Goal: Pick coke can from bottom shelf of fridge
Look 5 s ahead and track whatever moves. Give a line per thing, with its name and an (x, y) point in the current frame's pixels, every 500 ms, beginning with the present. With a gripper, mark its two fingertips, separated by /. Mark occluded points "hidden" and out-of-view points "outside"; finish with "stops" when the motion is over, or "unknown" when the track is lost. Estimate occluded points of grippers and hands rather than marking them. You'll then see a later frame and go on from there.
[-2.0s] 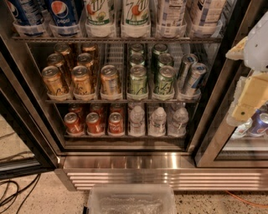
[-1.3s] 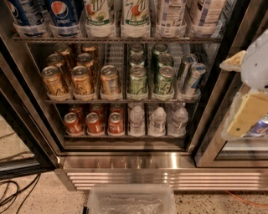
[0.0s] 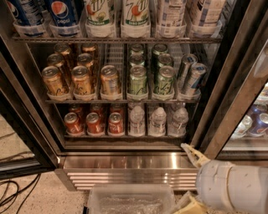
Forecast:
robot gripper: (182, 145)/(164, 212) (167, 156)/(143, 212) (158, 156)/(128, 210) (154, 155)/(120, 207) (153, 155)/(119, 207) (152, 158)/(115, 210) (142, 153)/(104, 208) (133, 149)/(97, 200) (137, 149)/(100, 192) (137, 149)/(100, 190) (141, 148)/(103, 185)

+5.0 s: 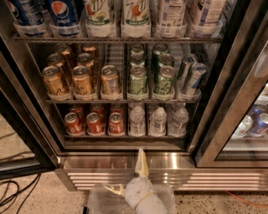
robot gripper: (141, 148)/(103, 185) (140, 149)/(103, 183) (137, 149)/(102, 183) (135, 149)/(99, 180) (129, 148)/(93, 178) (126, 145)/(90, 176) (124, 143)/(88, 174) (125, 141)/(88, 169) (126, 140)/(89, 165) (119, 140)/(96, 155) (118, 138)/(99, 148)

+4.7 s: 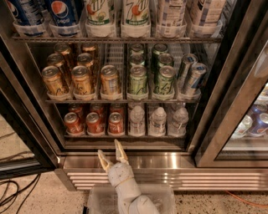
robot gripper: (116, 140)/(99, 150) (119, 136)/(100, 146) (121, 133)/(100, 142) (121, 129)/(101, 138) (122, 126)/(102, 134) (122, 122)/(102, 130) (123, 120)/(102, 126) (124, 118)/(104, 124) stops

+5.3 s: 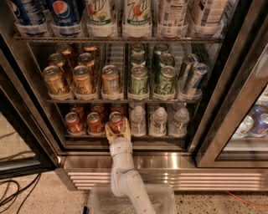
red coke can: (116, 122) (114, 123) (114, 123) (108, 124) (102, 126) (100, 136) (100, 150) (106, 160) (110, 168) (110, 170) (103, 169)
red coke can: (117, 111) (117, 111) (117, 111) (117, 114) (116, 122) stops
robot gripper: (126, 117)/(107, 123) (124, 117)/(105, 124) (122, 117)/(105, 125) (116, 116)/(98, 127) (109, 116)/(91, 131) (107, 127)/(90, 143) (106, 139)/(90, 160) (110, 147)/(95, 171) (114, 152)/(100, 179) (114, 153)/(100, 182) (108, 152)/(92, 183)

